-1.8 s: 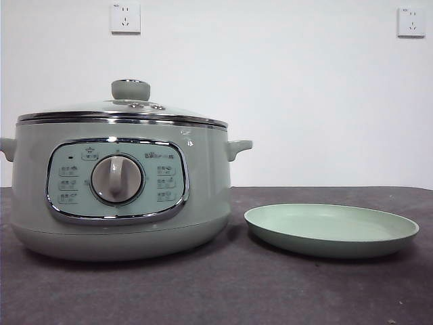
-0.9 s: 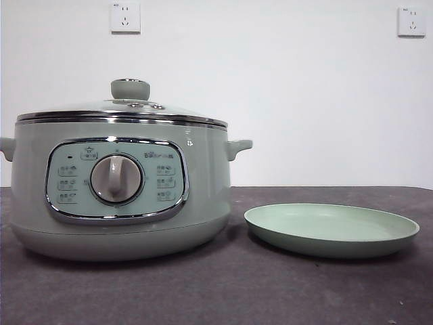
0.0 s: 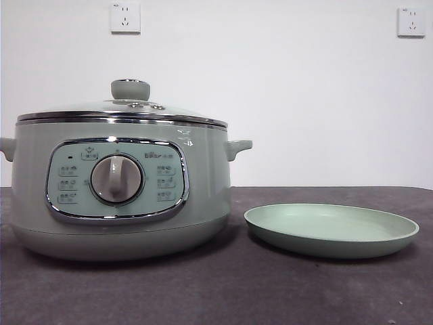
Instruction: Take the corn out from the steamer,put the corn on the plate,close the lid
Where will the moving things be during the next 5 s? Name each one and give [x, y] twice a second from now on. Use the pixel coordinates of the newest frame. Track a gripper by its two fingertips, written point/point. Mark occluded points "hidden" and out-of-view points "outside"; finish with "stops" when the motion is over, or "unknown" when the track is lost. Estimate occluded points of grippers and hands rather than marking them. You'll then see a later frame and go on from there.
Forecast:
glass steamer lid with knob: [123, 108] [123, 108] [123, 108] [123, 108] [123, 108] [123, 108] [123, 104] [93, 25] hidden hidden hidden
left gripper: outside outside [50, 13]/[68, 0] [91, 39]/[130, 12] [110, 81]/[154, 63] [114, 99]/[152, 93] [114, 95]/[149, 91] outside outside outside outside
right gripper: outside outside [381, 22]/[405, 50] [375, 16]/[409, 54] [375, 16]/[409, 54] [375, 16]/[409, 54] [365, 10]/[397, 48] [284, 7]/[316, 47] [143, 58]/[193, 85] [126, 146]/[164, 152] [142, 140]/[166, 134]

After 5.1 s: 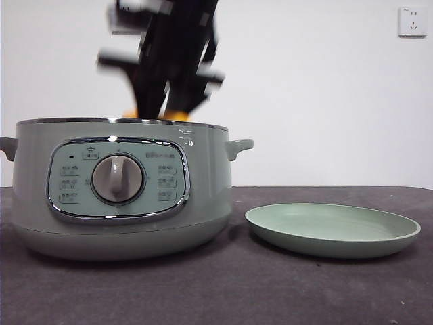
glass steamer lid with knob: hidden [60, 4] [64, 7] [69, 10] [76, 18] [95, 48] [114, 87] [124, 107] stops
yellow corn cob: [157, 123] [343, 86] [356, 183] [340, 214] [346, 221] stops
left gripper: outside outside outside outside outside [93, 34]/[129, 32] [107, 68]/[142, 67] [117, 95]/[152, 93] [118, 99]/[154, 96] [119, 86]/[158, 78] outside
right gripper: [147, 133]/[168, 126] [327, 102]/[348, 83] [339, 198]/[362, 180] [321, 226]/[351, 211] [320, 217]/[358, 204] [316, 147]/[367, 146] [325, 76]/[383, 85] [337, 46]/[395, 57] [340, 44]/[399, 56] [342, 47]/[401, 59] [344, 48]/[401, 60]

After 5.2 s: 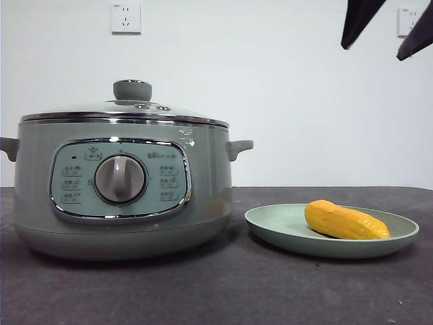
right gripper: [345, 49]/[400, 60] [373, 37]/[381, 37] [397, 43]/[401, 44] [403, 68]/[407, 70] [403, 68]/[407, 70] [403, 68]/[407, 70] [403, 68]/[407, 70] [403, 68]/[407, 70] [404, 68]/[408, 70] [405, 68]/[409, 71] outside

